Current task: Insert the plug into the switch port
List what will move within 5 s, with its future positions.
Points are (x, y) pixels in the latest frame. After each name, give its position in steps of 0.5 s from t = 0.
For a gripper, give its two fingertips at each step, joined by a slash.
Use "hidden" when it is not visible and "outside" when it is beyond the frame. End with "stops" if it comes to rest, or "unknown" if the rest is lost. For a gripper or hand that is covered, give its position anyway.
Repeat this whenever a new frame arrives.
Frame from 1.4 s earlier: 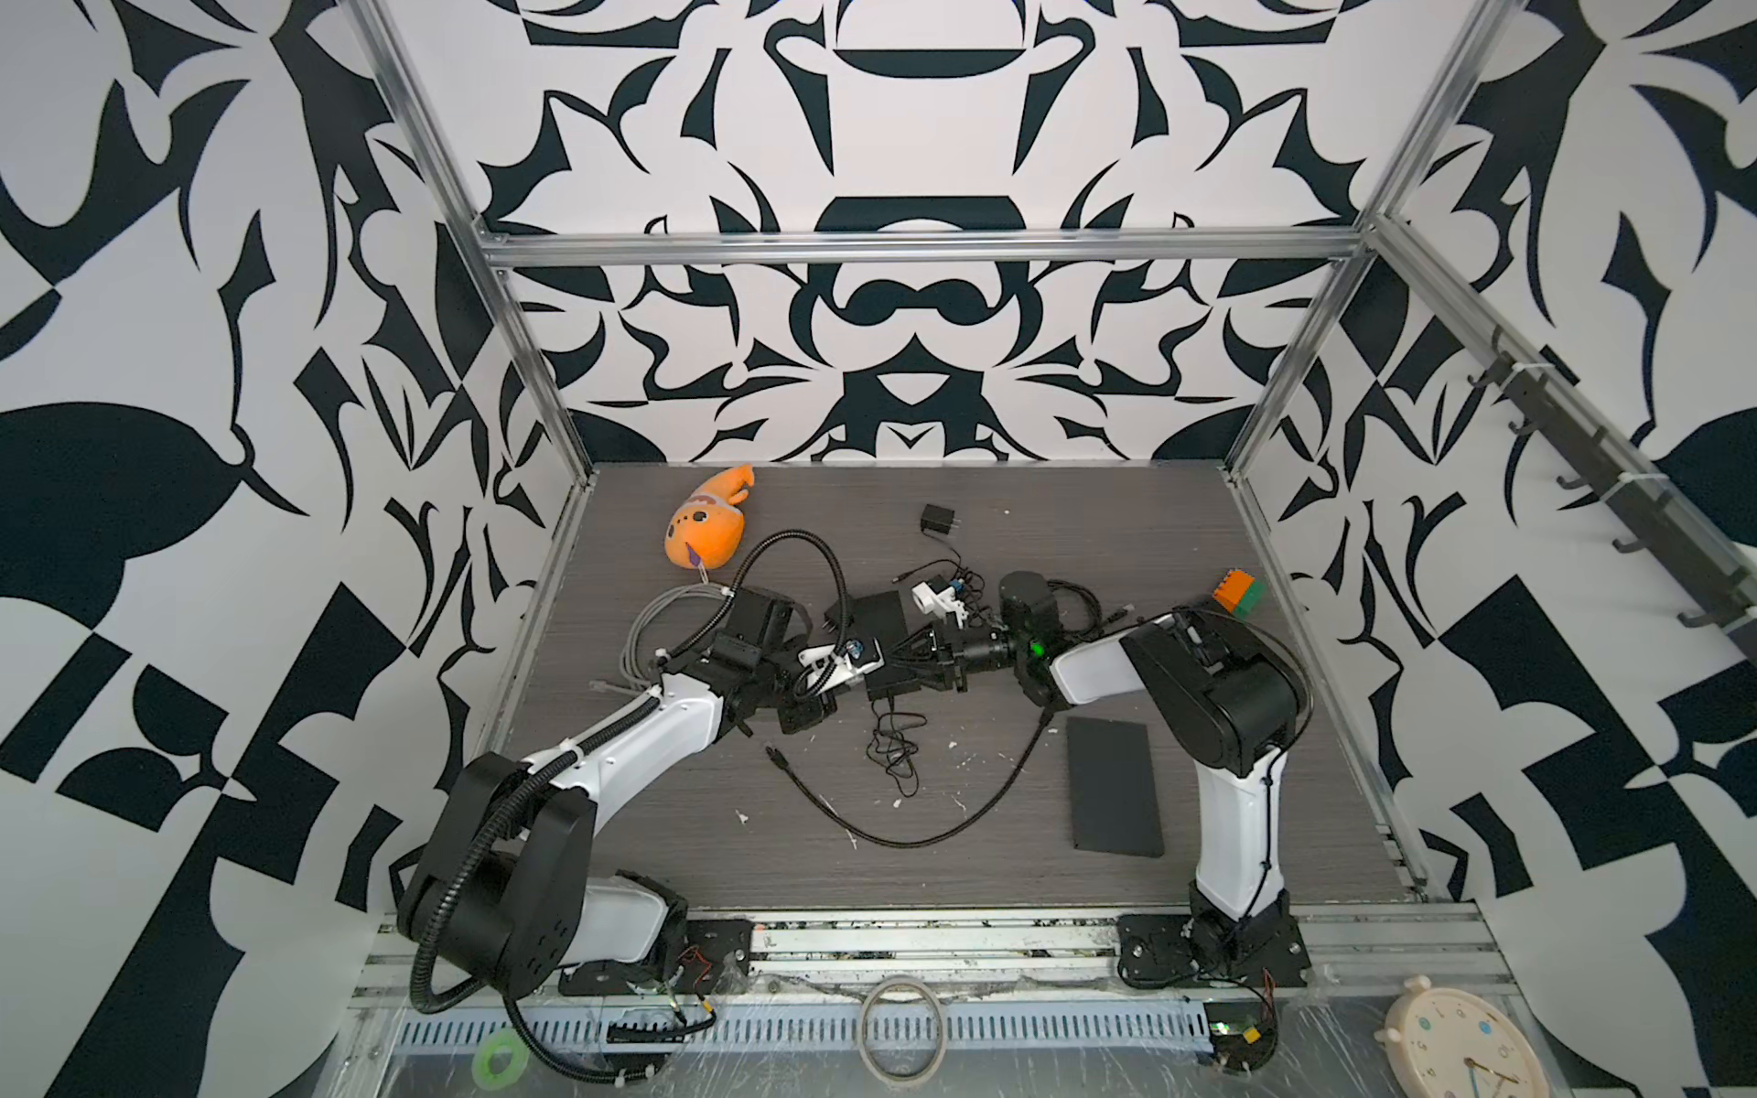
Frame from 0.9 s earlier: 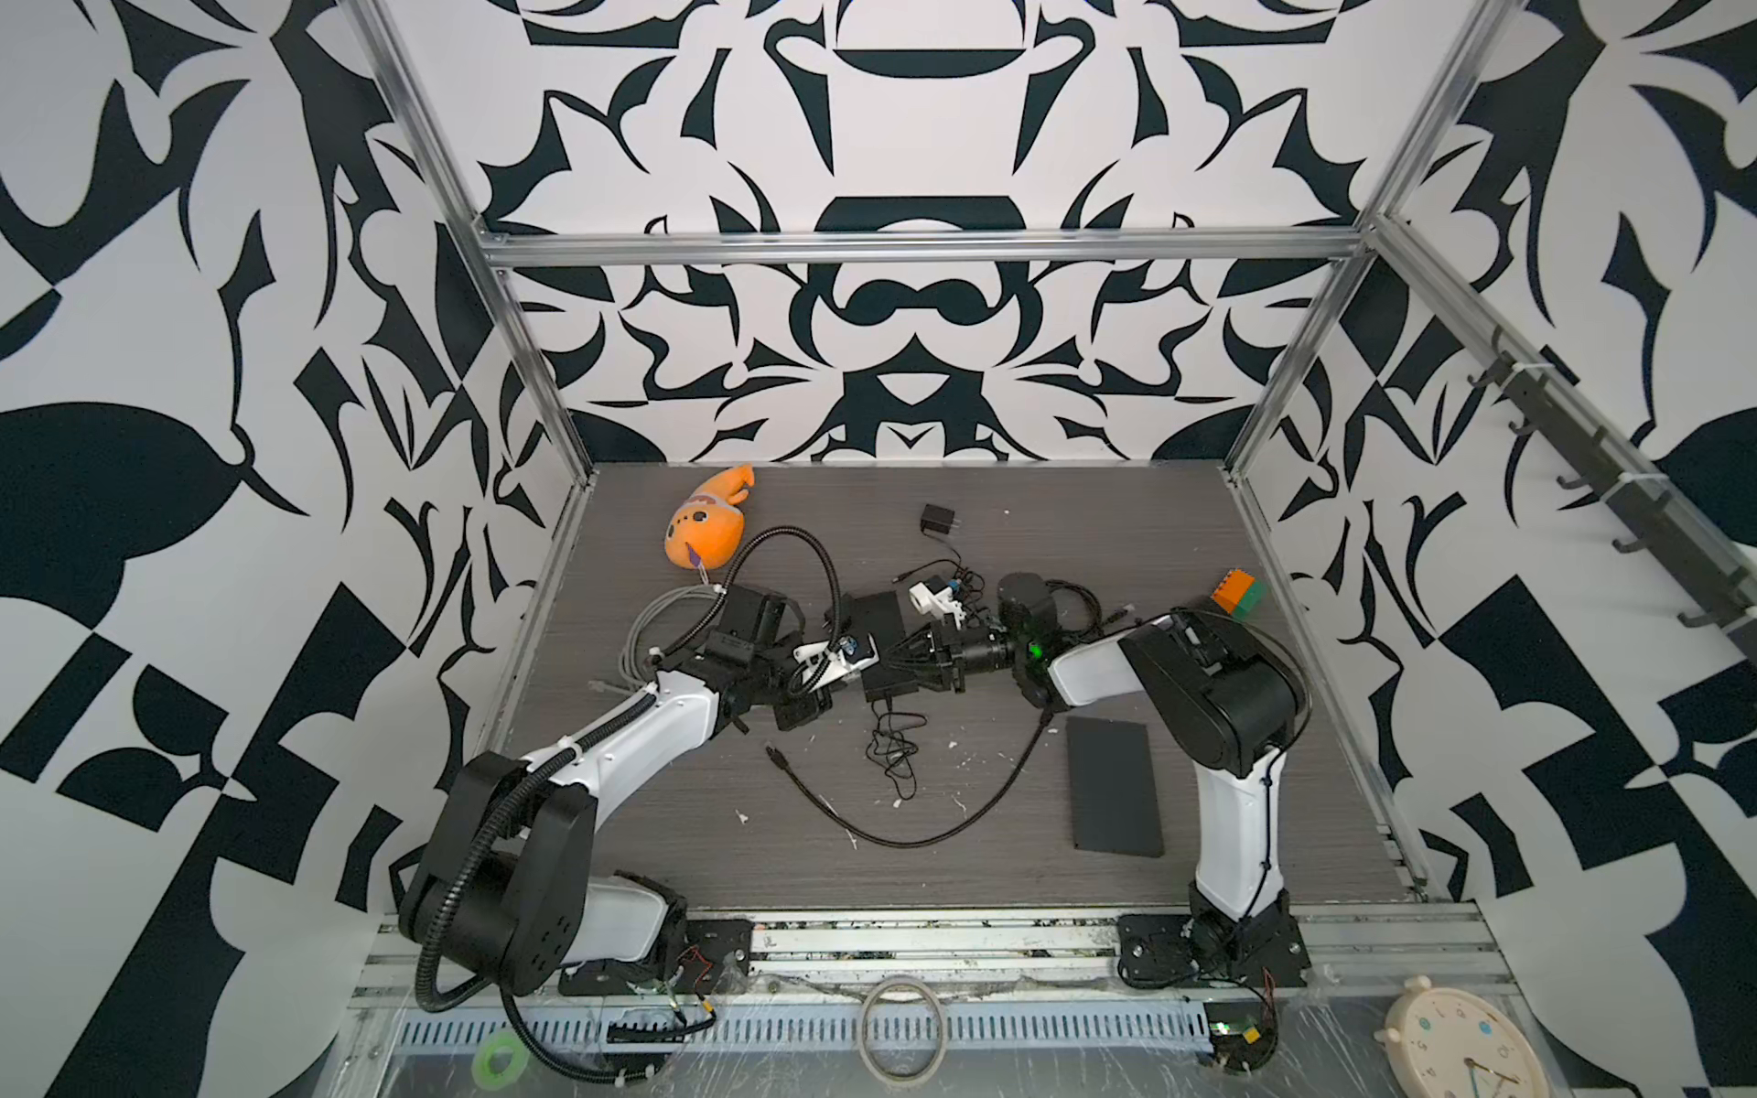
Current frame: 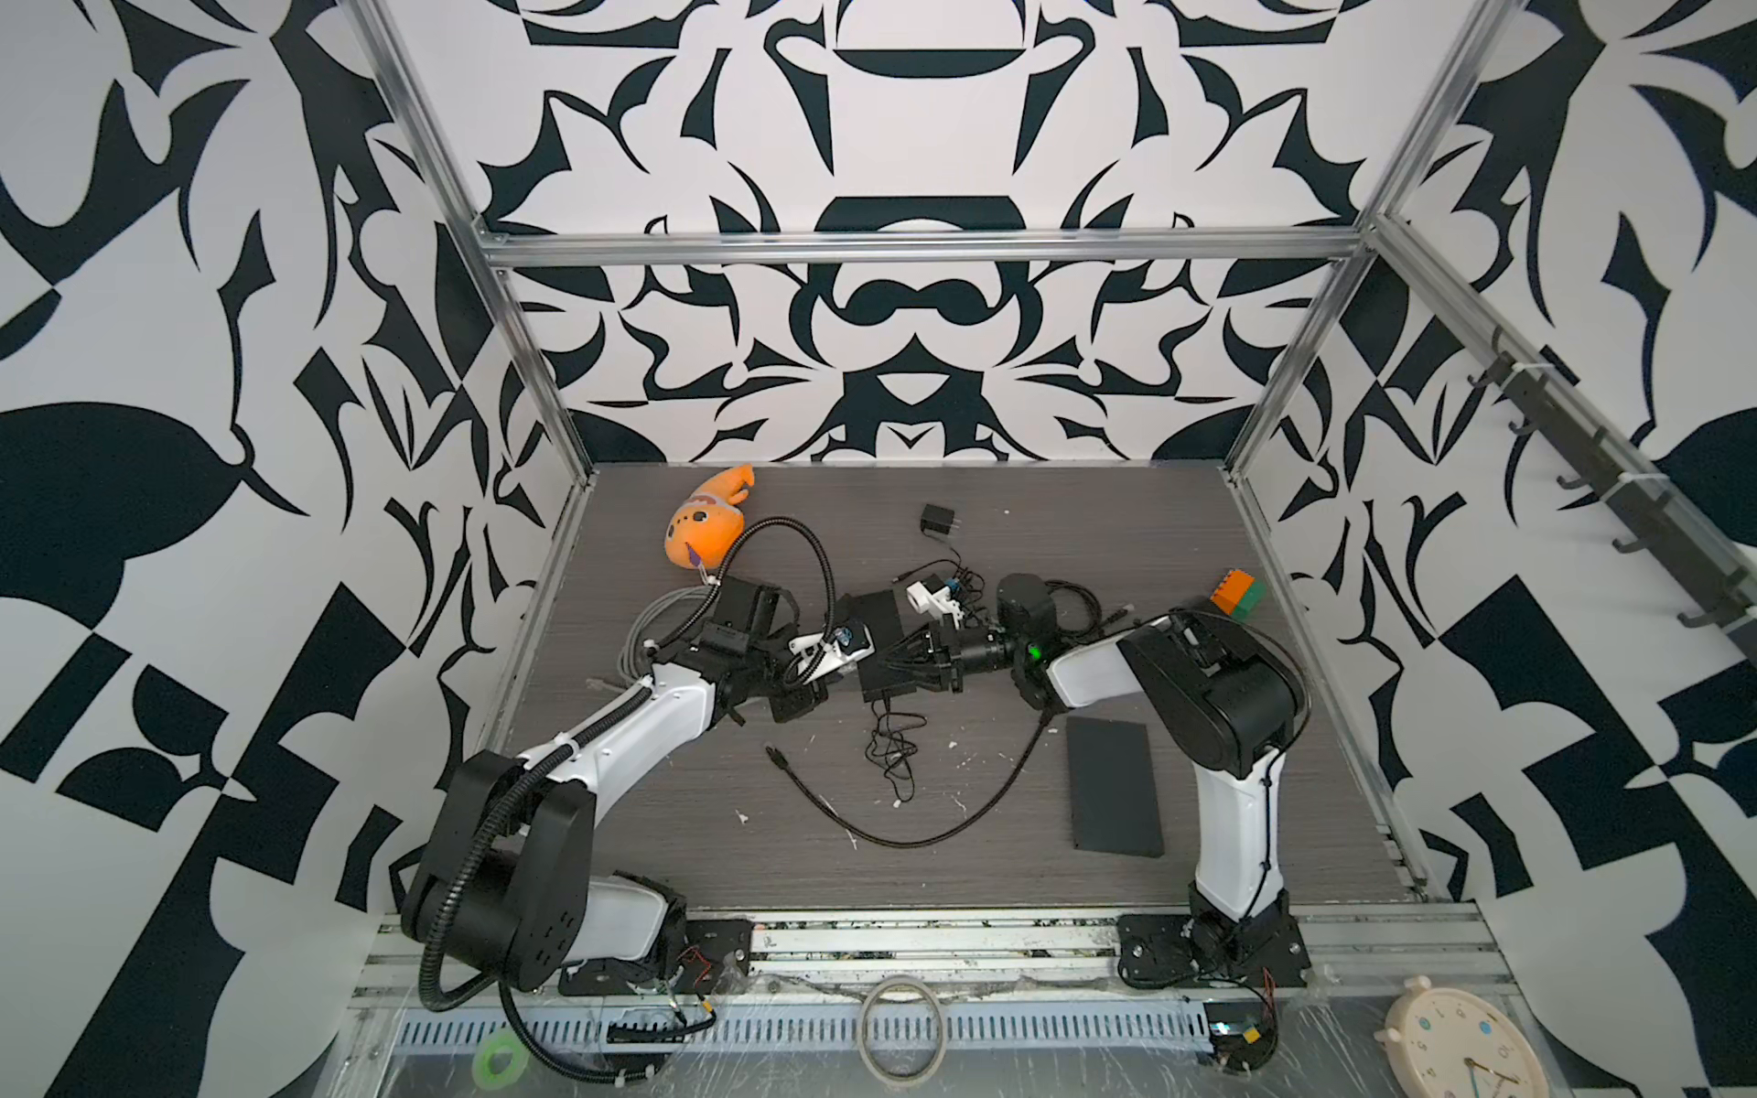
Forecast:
robot's right gripper: (878, 666)/(879, 674) (878, 674)/(880, 680) (878, 677)/(879, 683) (879, 680)/(882, 687) (877, 680)/(880, 687) (875, 685)/(877, 693) (868, 678)/(870, 685) (867, 686)/(870, 693) (859, 676)/(860, 684) (862, 664)/(874, 676) (924, 650)/(947, 663)

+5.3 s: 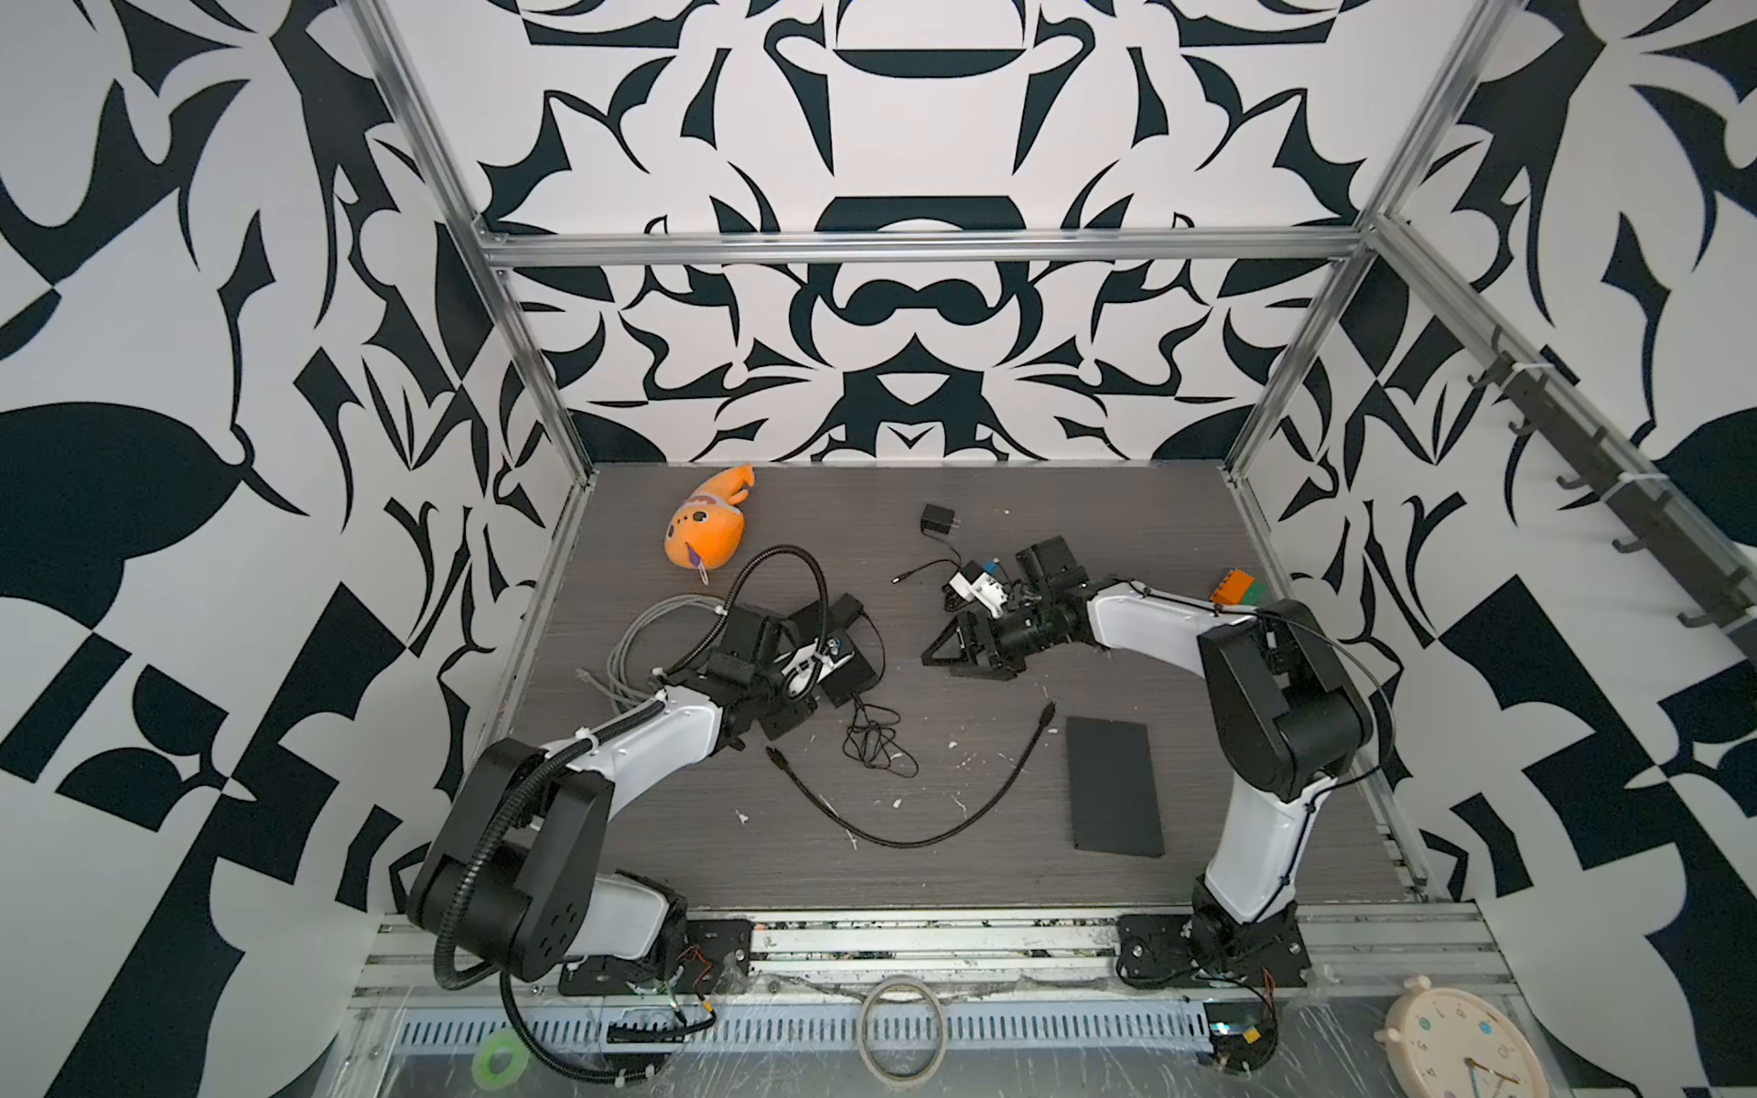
short black ethernet cable: (917, 804) (917, 804) (917, 804) (917, 804) (917, 804) (917, 804) (916, 802) (913, 791) (893, 782) (864, 773) (836, 764)
robot's left gripper: (804, 684)/(806, 686) (789, 688)/(791, 690) (751, 627)/(798, 673) (708, 503)/(768, 519) (878, 604)/(907, 619) (1033, 688)/(1057, 709) (1030, 712)/(1051, 730) (1036, 728)/(1044, 734) (997, 716)/(998, 718) (954, 704)/(955, 705) (944, 706)/(945, 707)
robot's right gripper: (925, 659)/(950, 671) (926, 670)/(953, 679) (928, 674)/(959, 682) (975, 658)/(1015, 659) (1037, 693)/(1071, 696) (1092, 667)/(1118, 675) (1129, 657)/(1149, 666) (1125, 658)/(1142, 665) (1072, 653)/(1089, 659) (1006, 654)/(1015, 662) (976, 659)/(982, 669)

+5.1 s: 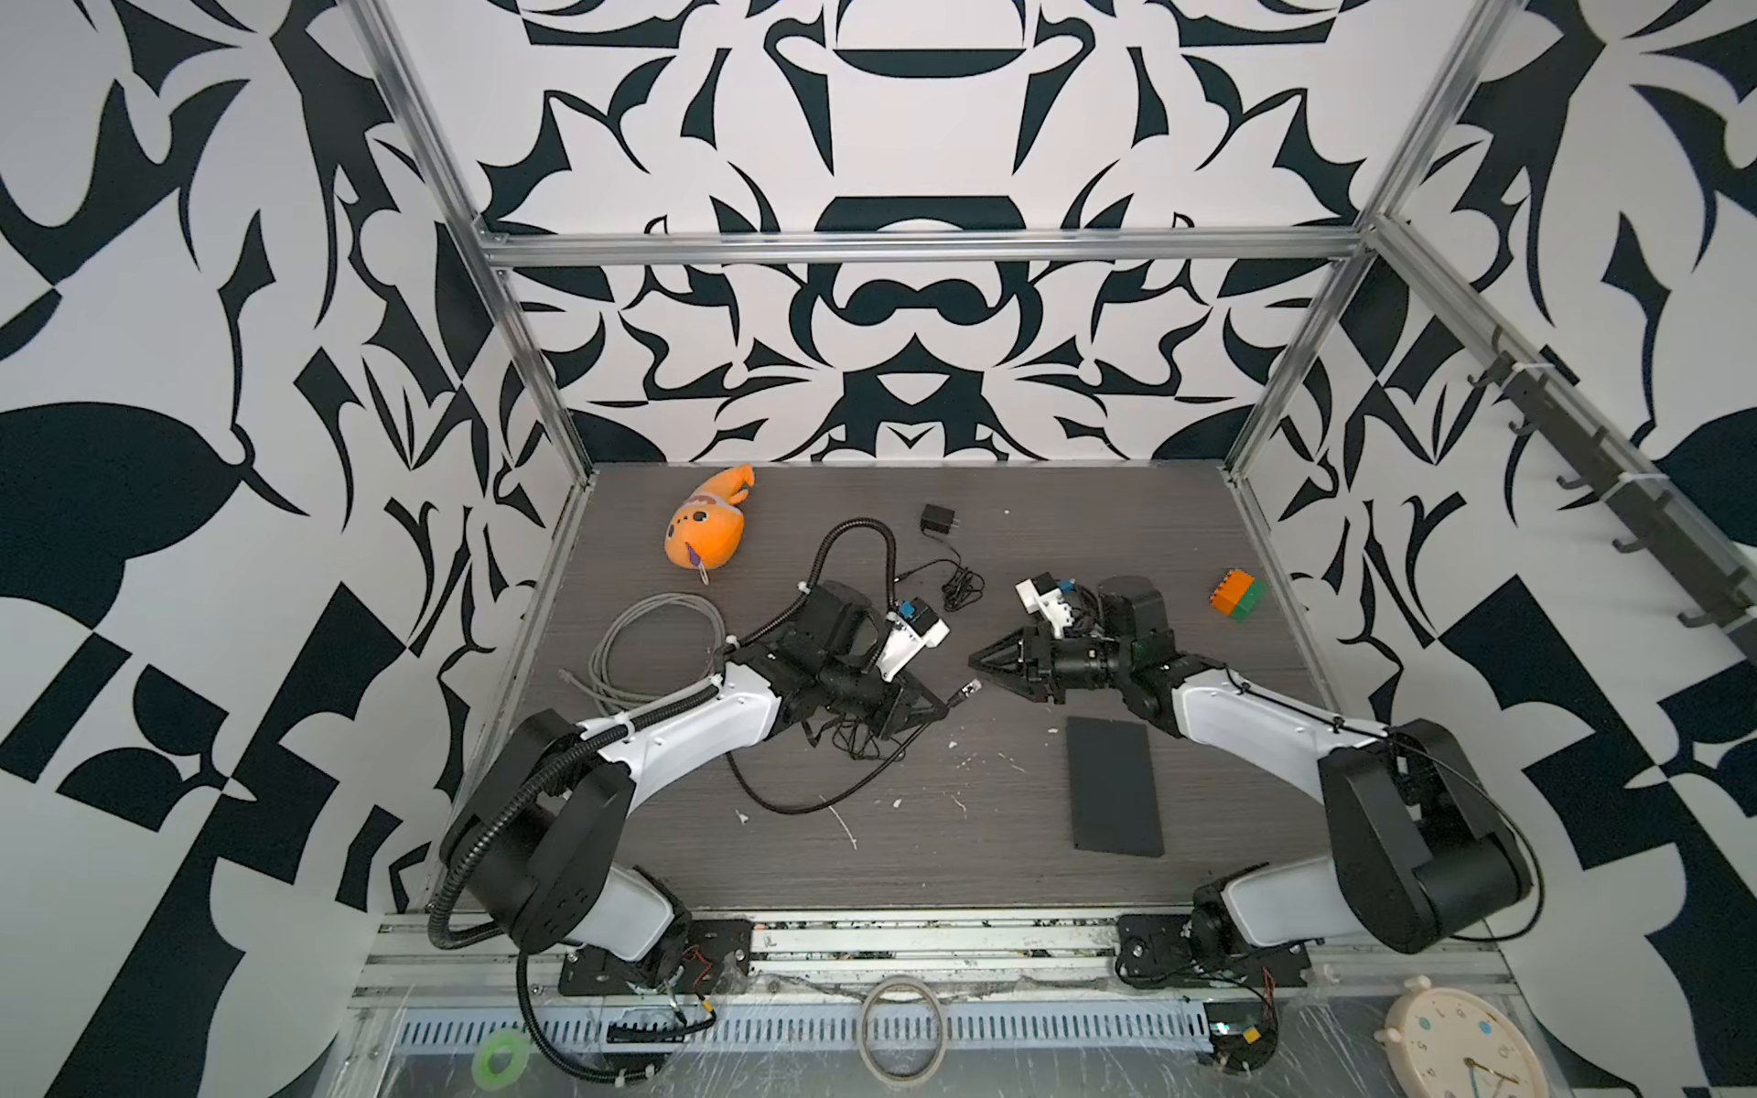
short black ethernet cable: (832, 763) (832, 761) (832, 758) (832, 758) (834, 760) (835, 763) (832, 764) (791, 774) (738, 763) (687, 736) (693, 739)
robot's left gripper: (944, 708)/(945, 709) (944, 701)/(945, 702) (947, 697)/(948, 698) (943, 690)/(949, 696) (950, 698)/(968, 720) (958, 693)/(972, 710) (970, 695)/(975, 701) (929, 706)/(934, 712) (856, 672)/(861, 677) (786, 677)/(792, 681) (792, 710)/(798, 714)
robot's right gripper: (972, 661)/(978, 671) (971, 670)/(975, 677) (969, 675)/(973, 681) (970, 677)/(971, 679) (975, 688)/(976, 690) (976, 694)/(976, 695) (975, 694)/(976, 696) (977, 671)/(986, 680) (944, 650)/(957, 654) (871, 629)/(884, 630) (850, 645)/(864, 645)

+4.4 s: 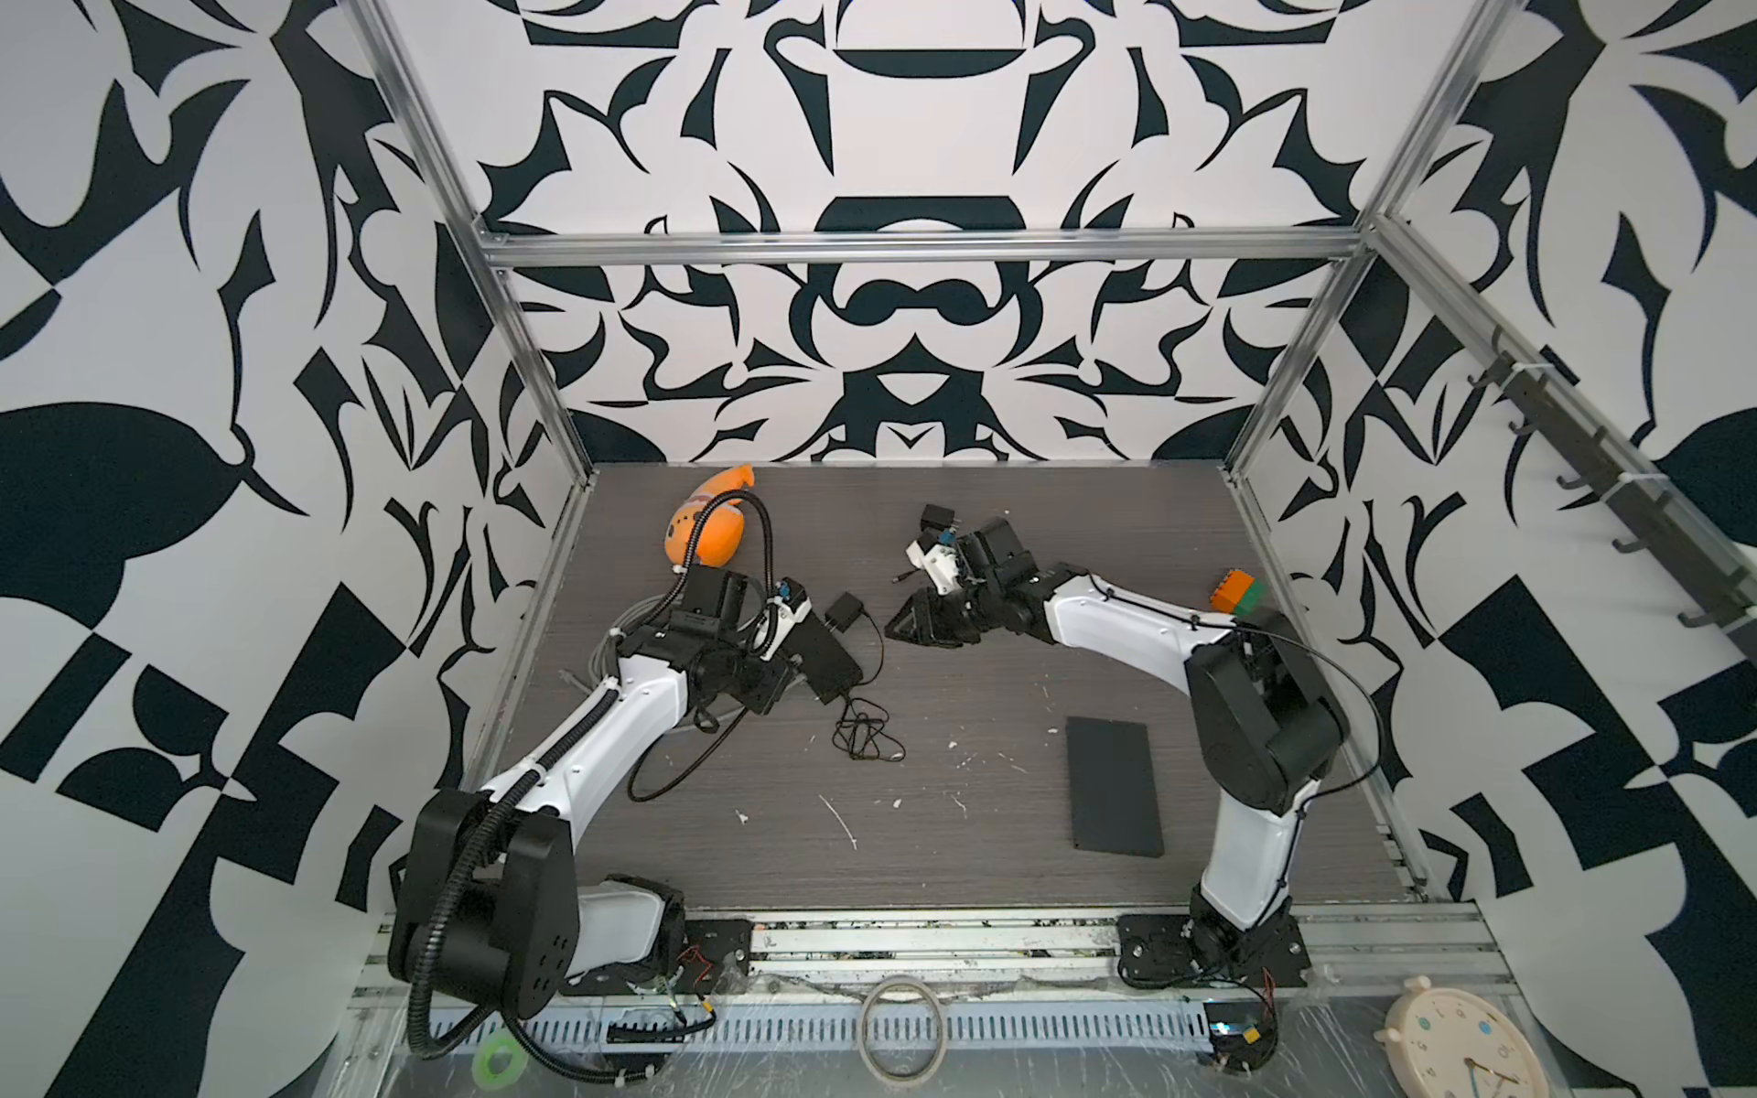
small black network switch: (818, 653) (823, 653) (829, 653) (836, 654) (847, 656) (868, 652) (890, 649) (903, 657) (900, 659) (881, 647) (838, 631)
coiled gray ethernet cable: (656, 659) (656, 656) (656, 652) (656, 649) (656, 645) (670, 645) (686, 645) (695, 645) (695, 645) (685, 644) (664, 640)
short black ethernet cable: (686, 736) (692, 739) (697, 742) (703, 742) (708, 738) (722, 722) (739, 707) (750, 712) (750, 716) (738, 711) (709, 699)
black power adapter with tangled cord: (862, 689) (863, 689) (864, 689) (869, 689) (880, 689) (898, 686) (916, 686) (925, 694) (925, 694) (917, 685) (901, 663)
robot's left gripper: (783, 673)/(789, 677) (790, 713)/(795, 717) (797, 698)/(803, 702) (806, 693)/(811, 697) (816, 690)/(821, 694) (829, 673)/(833, 678) (862, 670)/(865, 676) (877, 683)/(879, 689) (872, 686)/(875, 692) (849, 668)/(853, 674) (795, 643)/(799, 648)
robot's right gripper: (888, 633)/(901, 635) (852, 647)/(865, 647) (842, 645)/(857, 645) (840, 653)/(854, 651) (850, 656)/(860, 654) (869, 656)/(878, 656) (898, 655)/(905, 655) (914, 666)/(920, 665) (914, 672)/(919, 670) (904, 665)/(914, 665) (921, 612)/(934, 612)

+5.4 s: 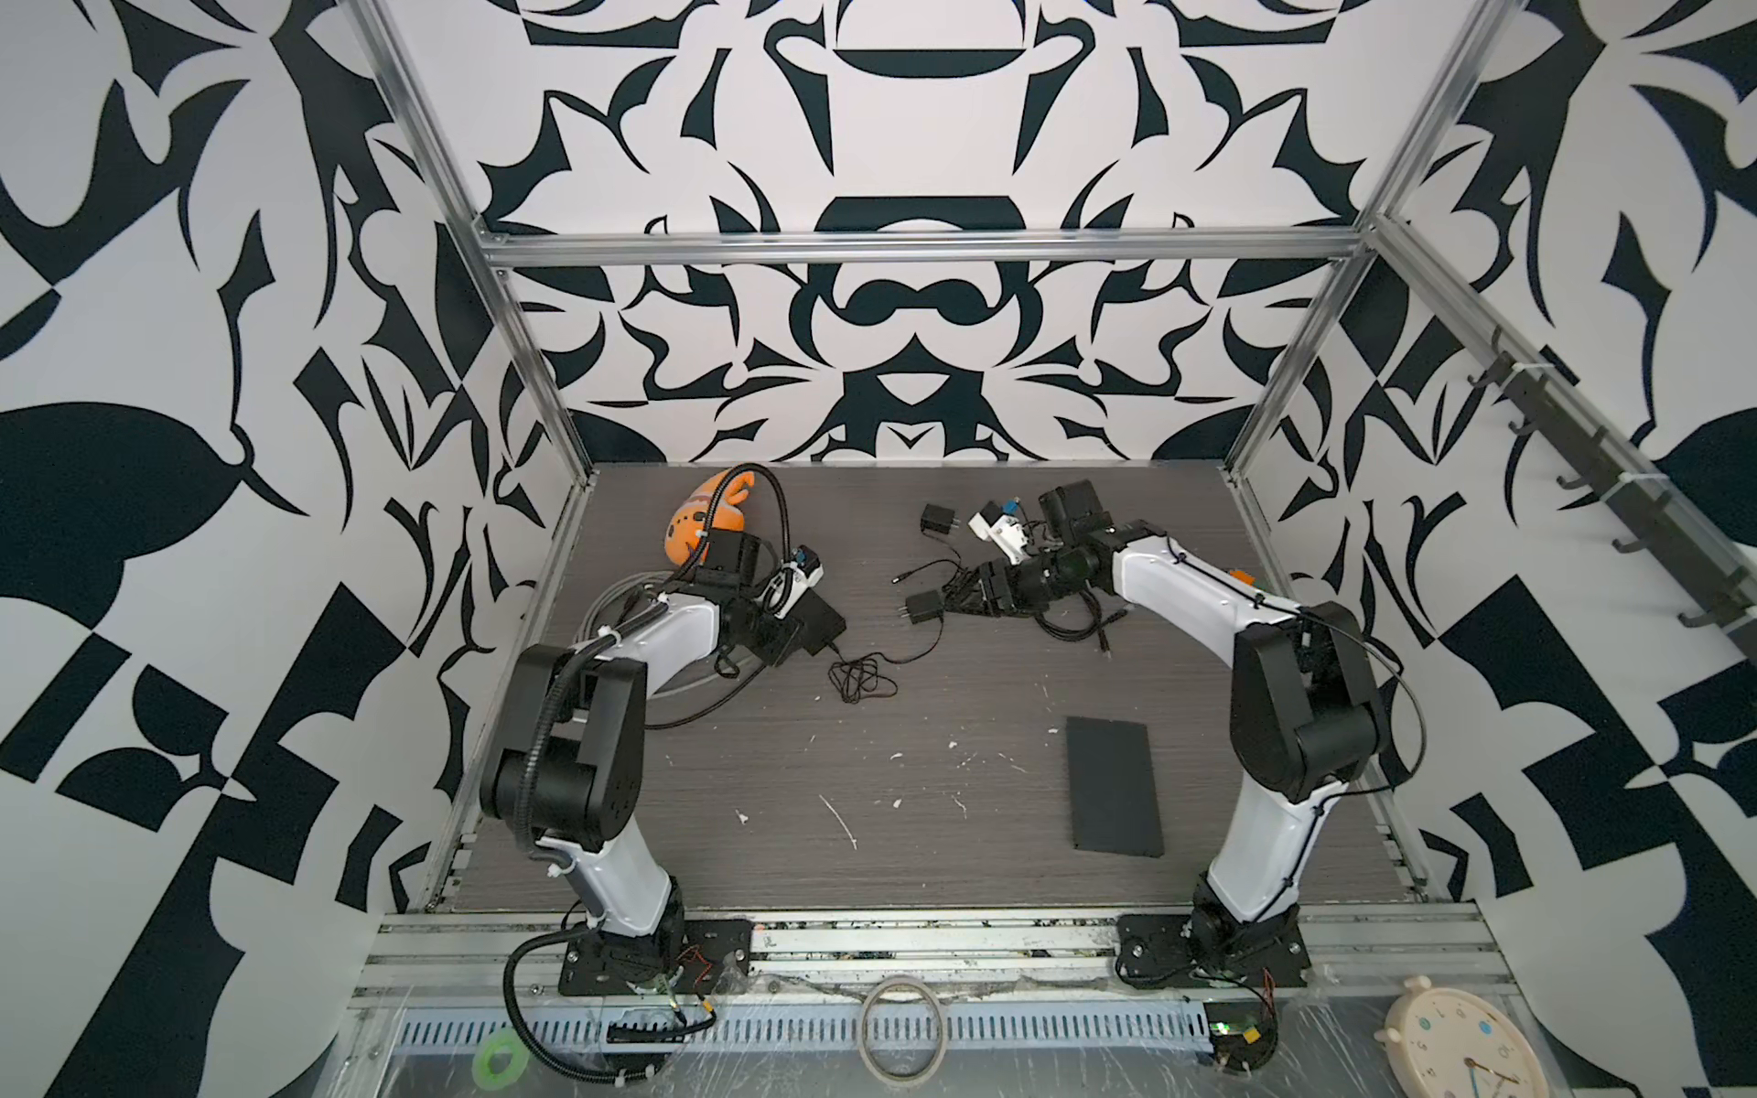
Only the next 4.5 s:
black power adapter with bundled cord: (942, 557) (942, 557) (942, 557) (942, 557) (944, 559) (959, 576) (994, 622) (994, 629) (991, 649) (958, 656)
large flat dark gray switch: (1112, 785) (1112, 785) (1112, 785) (1112, 785) (1112, 785) (1112, 785) (1112, 785) (1112, 785) (1097, 783) (1016, 769)
robot's left gripper: (787, 627)/(806, 641) (885, 567)/(908, 581) (932, 613)/(989, 647) (959, 535)/(1005, 560) (954, 570)/(993, 587) (989, 593)/(1004, 600) (1045, 646)/(1070, 660) (994, 626)/(1039, 646) (1042, 740)/(1084, 750) (951, 709)/(993, 708)
robot's right gripper: (949, 606)/(969, 607) (996, 606)/(1034, 607) (1060, 657)/(1112, 667) (1054, 641)/(1098, 651) (1060, 639)/(1102, 649) (1061, 639)/(1097, 648) (1094, 656)/(1133, 669) (1113, 714)/(1168, 736) (1101, 755)/(1140, 777) (1004, 734)/(1038, 751)

